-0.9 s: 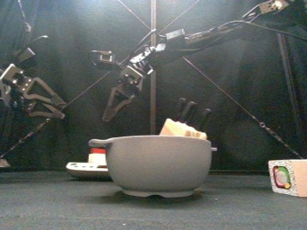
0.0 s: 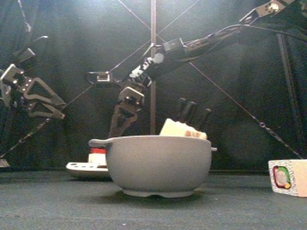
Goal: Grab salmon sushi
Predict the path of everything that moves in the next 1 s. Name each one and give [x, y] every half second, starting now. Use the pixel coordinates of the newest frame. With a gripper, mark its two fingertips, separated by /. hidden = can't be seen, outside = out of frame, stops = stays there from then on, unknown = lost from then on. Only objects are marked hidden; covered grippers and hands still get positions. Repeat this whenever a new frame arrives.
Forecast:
robot's right gripper: [111, 138]/[109, 140] [108, 146]/[106, 145] [108, 155]/[106, 154]

